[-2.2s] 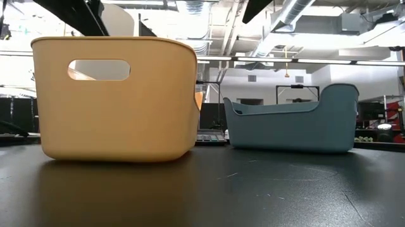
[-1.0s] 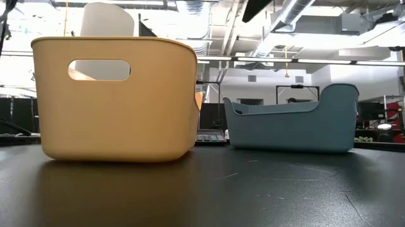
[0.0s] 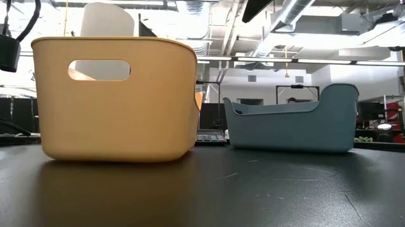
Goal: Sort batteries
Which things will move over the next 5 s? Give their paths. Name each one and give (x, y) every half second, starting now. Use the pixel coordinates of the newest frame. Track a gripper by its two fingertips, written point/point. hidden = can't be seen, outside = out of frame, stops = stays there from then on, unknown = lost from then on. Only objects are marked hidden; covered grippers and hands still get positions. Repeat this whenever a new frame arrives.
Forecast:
teal plastic bin: (292, 122) (292, 122) (292, 122) (292, 122) (292, 122) (292, 122) (292, 122) (291, 122) (282, 120) (274, 119) (268, 117)
left gripper: outside outside outside (134, 53)/(138, 51) (135, 57)/(140, 55) (129, 56)/(134, 54) (117, 53)/(122, 51) (105, 59)/(110, 58) stops
right gripper: (242, 21)/(246, 23) (242, 21)/(246, 23) (242, 21)/(246, 23) (242, 19)/(246, 21) (247, 14)/(251, 17) (278, 35)/(282, 38) (316, 74)/(320, 76) (323, 107)/(328, 108) (320, 110)/(325, 111) (318, 113)/(323, 114) (315, 114)/(320, 115)

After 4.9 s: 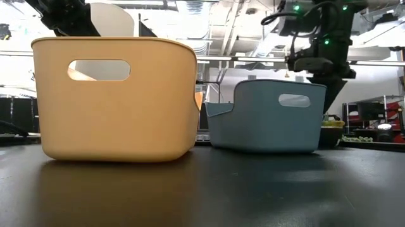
yellow plastic bin: (116, 99) (116, 99) (116, 99) (116, 99) (116, 99) (116, 99) (116, 99) (116, 99) (116, 99) (121, 99) (127, 99)
teal plastic bin: (267, 117) (270, 117) (274, 116) (281, 115) (294, 112) (306, 110) (309, 109) (309, 109) (309, 109) (304, 107) (297, 105)
left gripper: (106, 58)/(111, 57) (109, 58)/(114, 57) (111, 58)/(116, 57) (112, 58)/(117, 57) (113, 58)/(118, 57) (113, 58)/(118, 57) (113, 58)/(118, 57) (111, 59)/(116, 58) (82, 83)/(87, 82) (71, 101)/(76, 100) (76, 109)/(80, 107)
right gripper: (316, 115)/(321, 116) (313, 110)/(318, 111) (310, 106)/(315, 107) (311, 99)/(317, 101) (319, 91)/(326, 93) (326, 83)/(334, 85) (319, 74)/(326, 77) (297, 58)/(302, 60) (325, 75)/(330, 78) (334, 85)/(339, 88) (325, 81)/(330, 85)

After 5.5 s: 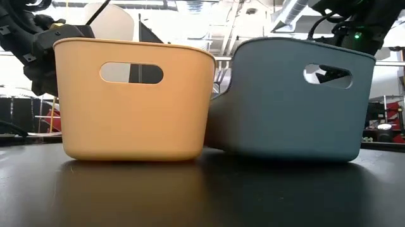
yellow plastic bin: (134, 100) (134, 100) (134, 100) (134, 100) (134, 100) (134, 100) (134, 100) (142, 100) stops
teal plastic bin: (289, 102) (288, 104) (288, 104) (288, 104) (284, 105) (279, 105) (277, 106) (282, 106) stops
left gripper: (80, 116)/(84, 114) (77, 119)/(82, 117) (77, 120)/(81, 118) (77, 120)/(81, 118) (76, 120)/(80, 118) (78, 121)/(82, 119) (85, 120)/(89, 119) (96, 125)/(100, 123) (87, 127)/(91, 125) (74, 126)/(78, 123) (65, 125)/(70, 122)
right gripper: (316, 78)/(321, 83) (302, 83)/(307, 86) (275, 85)/(280, 87) (255, 90)/(260, 92) (246, 99)/(251, 101) (244, 104)/(249, 105) (244, 105)/(249, 107) (233, 105)/(238, 107) (266, 79)/(271, 81) (309, 101)/(314, 103) (334, 114)/(339, 117)

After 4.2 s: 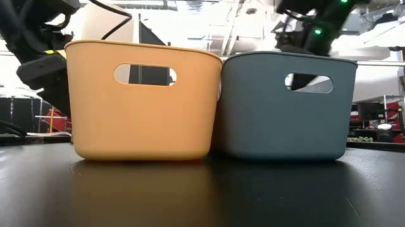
yellow plastic bin: (144, 100) (144, 100) (144, 100) (138, 100) (124, 101) (108, 102) (103, 102) stops
teal plastic bin: (282, 106) (282, 106) (282, 106) (279, 106) (271, 106) (256, 105) (249, 105) (254, 105) stops
left gripper: (80, 126)/(84, 124) (70, 125)/(75, 123) (63, 125)/(69, 122) (61, 126)/(66, 123) (55, 129)/(60, 127) (43, 134)/(48, 131) (35, 120)/(40, 117) (72, 52)/(75, 50) (83, 42)/(86, 37) (97, 47)/(100, 42) (92, 47)/(94, 43)
right gripper: (289, 91)/(294, 93) (322, 107)/(327, 109) (332, 115)/(337, 118) (325, 115)/(330, 117) (317, 116)/(322, 119) (307, 124)/(312, 127) (314, 104)/(318, 107) (294, 25)/(297, 30) (289, 49)/(291, 53) (290, 73)/(293, 78) (295, 67)/(298, 72)

